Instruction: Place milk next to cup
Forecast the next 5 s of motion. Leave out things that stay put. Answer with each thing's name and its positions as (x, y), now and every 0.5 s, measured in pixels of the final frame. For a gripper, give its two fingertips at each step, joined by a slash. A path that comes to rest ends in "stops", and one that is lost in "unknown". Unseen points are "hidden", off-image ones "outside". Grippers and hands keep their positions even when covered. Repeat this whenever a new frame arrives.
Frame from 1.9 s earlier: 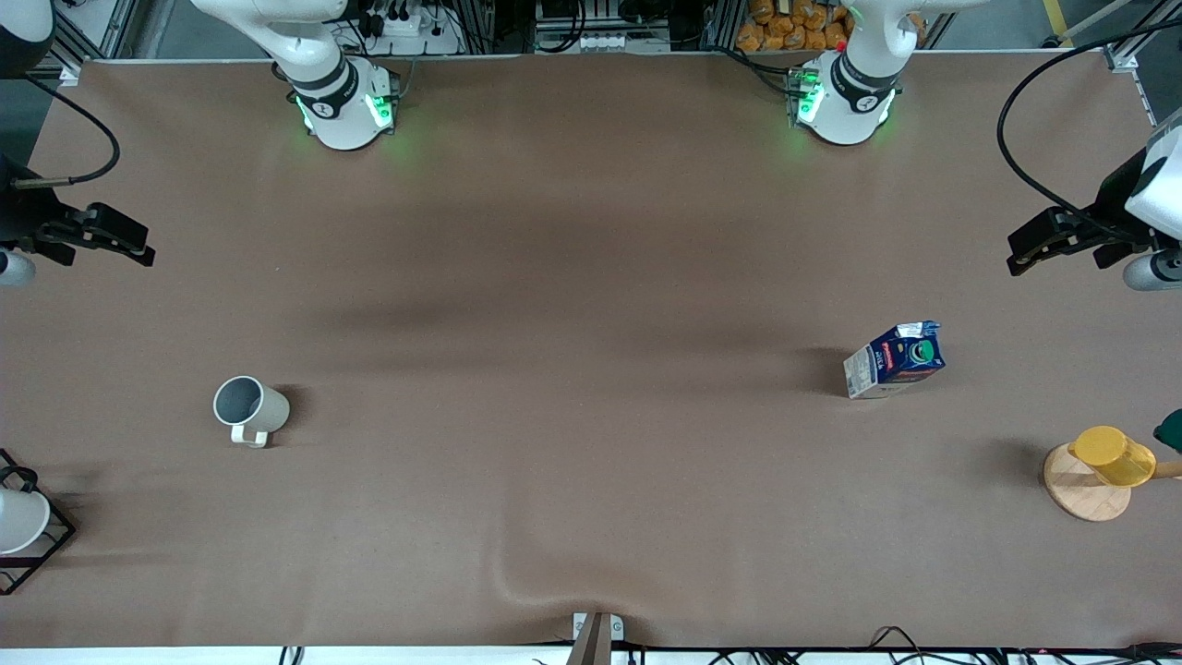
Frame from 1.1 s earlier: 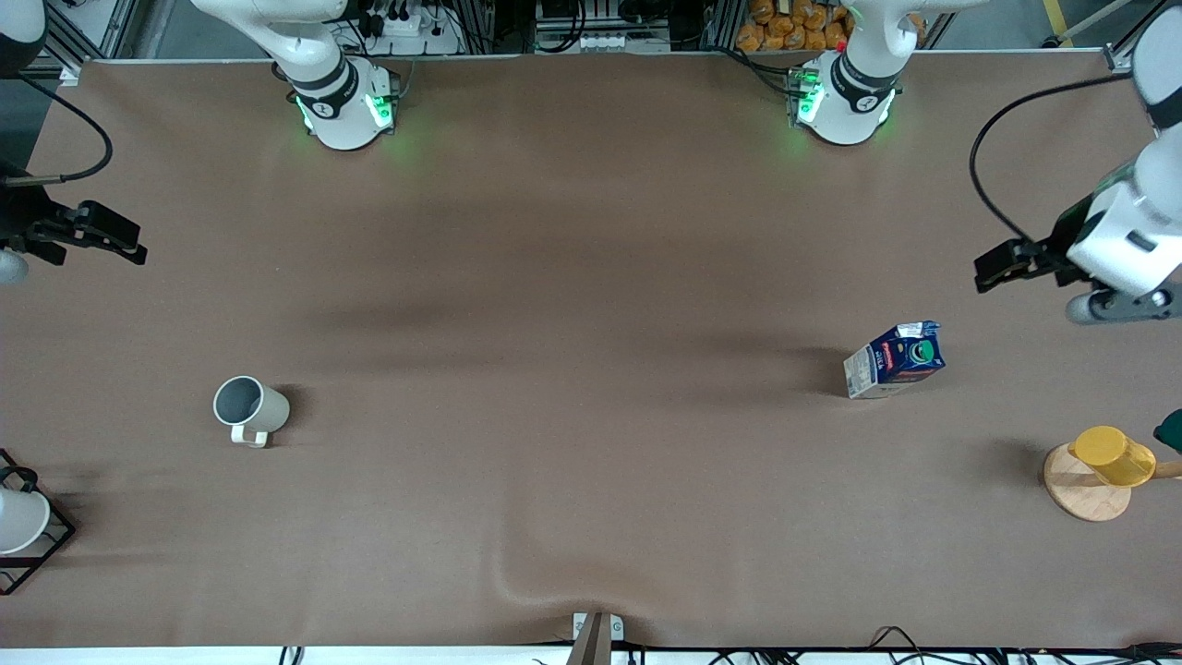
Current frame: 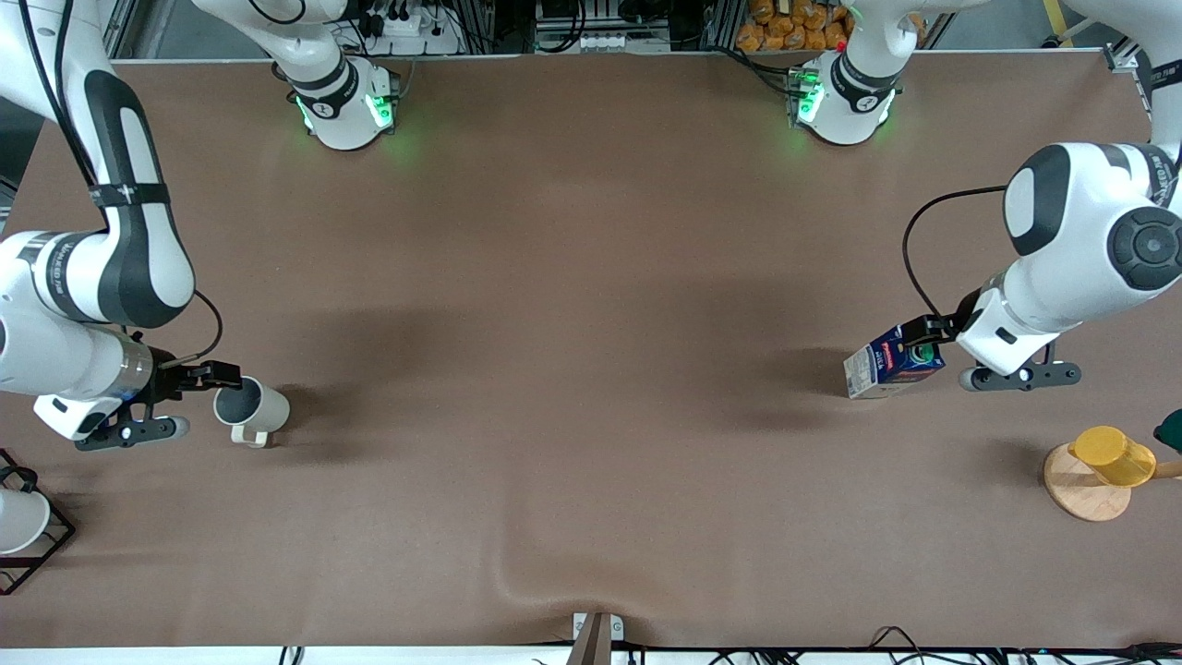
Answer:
grey mug: (251, 408) (251, 408) (251, 408) (250, 410) (242, 417) (276, 420) (311, 423) (380, 411) (452, 401) (524, 385) (561, 364)
robot's left gripper: (910, 342)/(970, 338) (899, 349)/(957, 345) (891, 354)/(948, 350) (890, 356)/(940, 353) (887, 351)/(935, 348) (891, 350)/(932, 347) (895, 348)/(929, 346) (896, 347)/(929, 345) (900, 346)/(932, 344) (896, 347)/(926, 345) (874, 346)/(905, 344)
robot's right gripper: (188, 392)/(242, 383) (223, 400)/(273, 389) (252, 408)/(299, 397) (270, 403)/(285, 399) (266, 407)/(269, 406) (264, 419)/(267, 419) (309, 412)/(312, 410) (398, 388)/(400, 386) (465, 384)/(468, 383) (544, 364)/(546, 362) (568, 348)/(570, 346)

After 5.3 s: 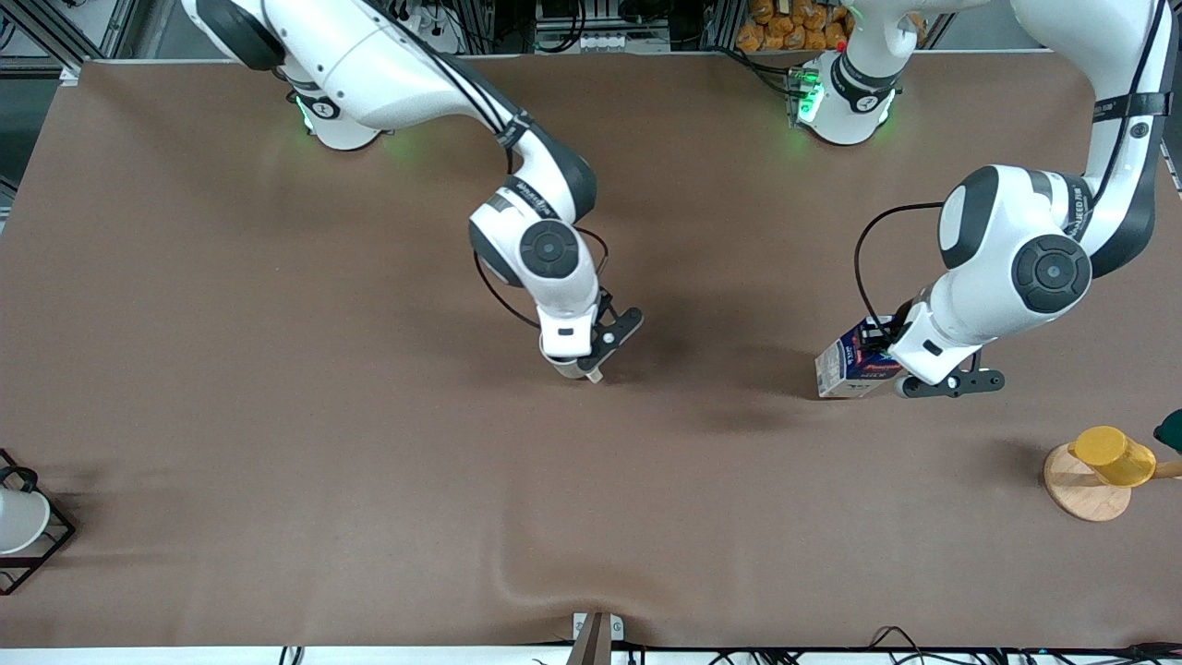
blue and white milk carton: (863, 358) (845, 352) (829, 346) (811, 339) (756, 318) (700, 299) (642, 291) (607, 290) (594, 300) (584, 308) (582, 310)
robot's left gripper: (866, 345)/(895, 342) (847, 340)/(876, 336) (841, 339)/(870, 334) (814, 325)/(842, 320) (754, 302)/(783, 296) (695, 283)/(724, 278) (626, 273)/(654, 269) (597, 272)/(625, 271) (585, 286)/(612, 285) (577, 296)/(606, 294) (558, 298)/(612, 295)
robot's right gripper: (584, 333)/(586, 331) (590, 353)/(592, 351) (585, 370)/(614, 346) (493, 386)/(544, 359) (325, 385)/(387, 371) (211, 334)/(276, 323) (131, 295)/(196, 288) (105, 256)/(168, 250) (100, 230)/(165, 229) (91, 234)/(158, 233) (83, 234)/(149, 234)

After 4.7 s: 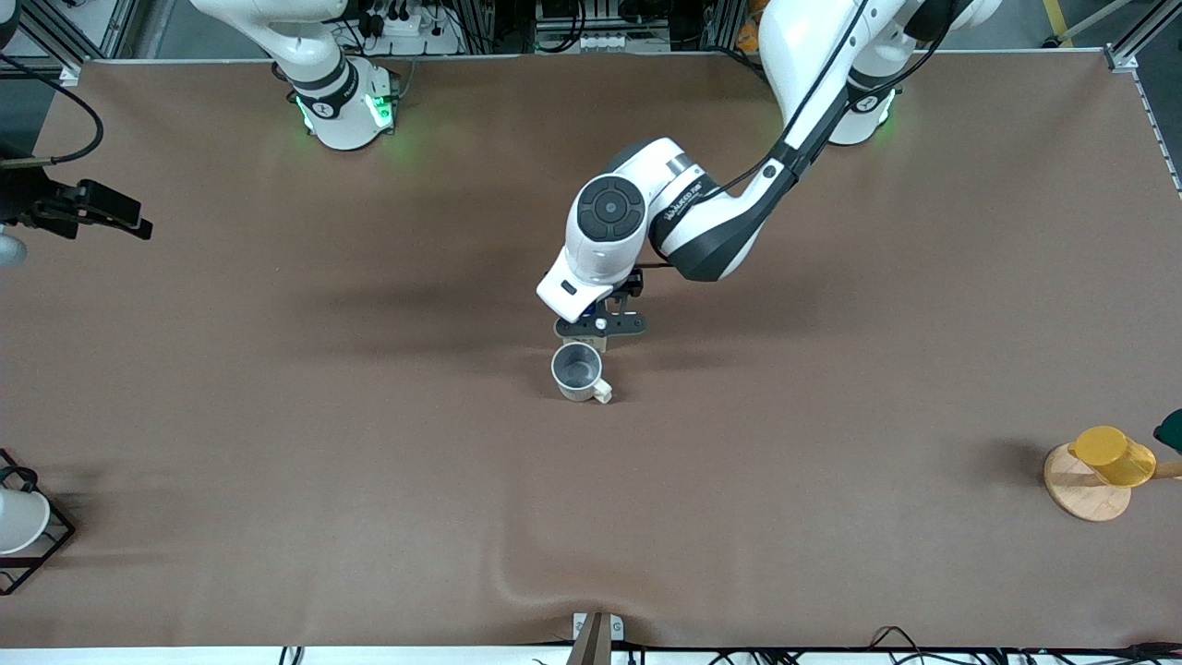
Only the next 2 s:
robot's left gripper: (567, 298)/(613, 295) (558, 290)/(615, 288) (756, 304)/(826, 290) (918, 295)/(988, 273) (983, 285)/(1055, 265)
robot's right gripper: (88, 235)/(154, 235) (81, 234)/(147, 234) (74, 234)/(141, 236) (69, 234)/(137, 236) (63, 234)/(132, 236)

